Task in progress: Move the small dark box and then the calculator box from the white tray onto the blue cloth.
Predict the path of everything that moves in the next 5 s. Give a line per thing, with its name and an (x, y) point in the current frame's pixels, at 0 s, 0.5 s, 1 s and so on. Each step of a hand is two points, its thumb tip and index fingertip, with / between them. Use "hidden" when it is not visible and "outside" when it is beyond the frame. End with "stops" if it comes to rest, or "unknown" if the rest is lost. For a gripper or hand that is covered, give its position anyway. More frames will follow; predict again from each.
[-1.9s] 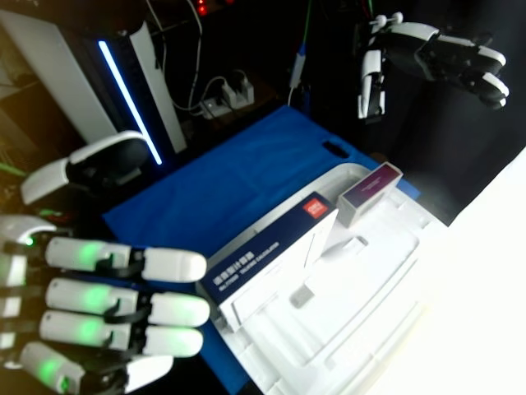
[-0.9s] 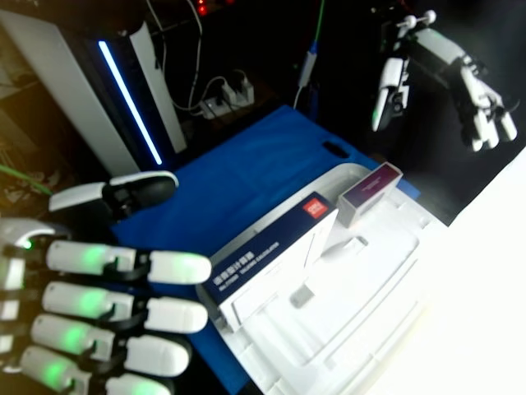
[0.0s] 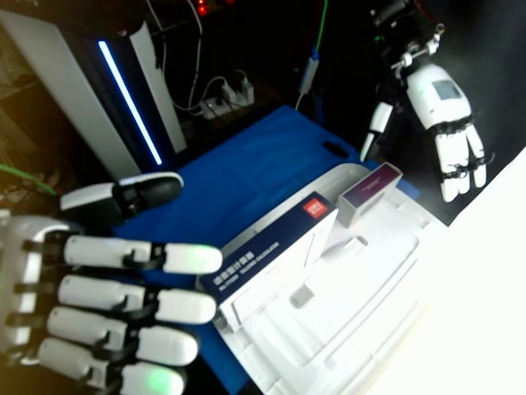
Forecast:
small purple and white box: (370, 195) (370, 195) (366, 193) (369, 190) (378, 151) (345, 95) (297, 118) (263, 137) (265, 147) stops
left robot hand: (179, 183)/(219, 259) (180, 181)/(223, 254) (183, 179)/(226, 250) (184, 179)/(229, 249) (187, 179)/(231, 250) (187, 178)/(232, 245) (185, 178)/(230, 247) (184, 178)/(229, 249) (186, 177)/(229, 246) (185, 177)/(223, 243) (183, 176)/(216, 240)
right robot hand: (363, 160)/(448, 200) (359, 171)/(430, 211) (360, 175)/(400, 206) (364, 172)/(390, 201) (379, 131)/(404, 163) (355, 70)/(377, 107) (311, 93)/(322, 131) (280, 114)/(284, 152) (277, 123)/(284, 160) (272, 116)/(291, 155) (268, 110)/(298, 150)

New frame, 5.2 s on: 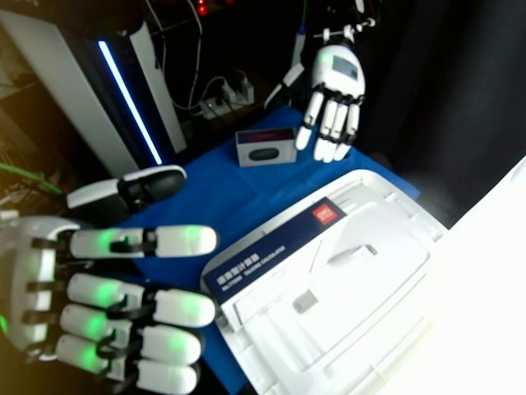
navy and white calculator box: (275, 263) (275, 263) (275, 263) (275, 263) (273, 254) (270, 240) (267, 227) (247, 188) (234, 175) (228, 181) (223, 189)
left robot hand: (182, 175)/(215, 239) (191, 199)/(227, 301) (212, 219)/(264, 339) (226, 237)/(284, 349) (222, 243)/(276, 329) (211, 241)/(260, 299) (200, 239)/(244, 269) (179, 204)/(226, 221) (180, 178)/(214, 192) (178, 181)/(209, 196) (175, 183)/(207, 202)
right robot hand: (266, 108)/(300, 148) (288, 94)/(349, 113) (295, 86)/(371, 89) (293, 83)/(371, 82) (291, 86)/(365, 87) (291, 92)/(363, 95) (291, 98)/(361, 102) (292, 96)/(369, 110) (294, 96)/(375, 110) stops

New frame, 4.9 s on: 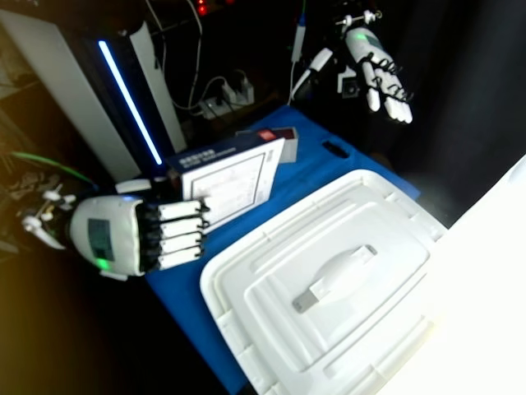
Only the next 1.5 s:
left robot hand: (174, 184)/(204, 202) (180, 177)/(220, 202) (174, 157)/(214, 186) (158, 134)/(192, 162)

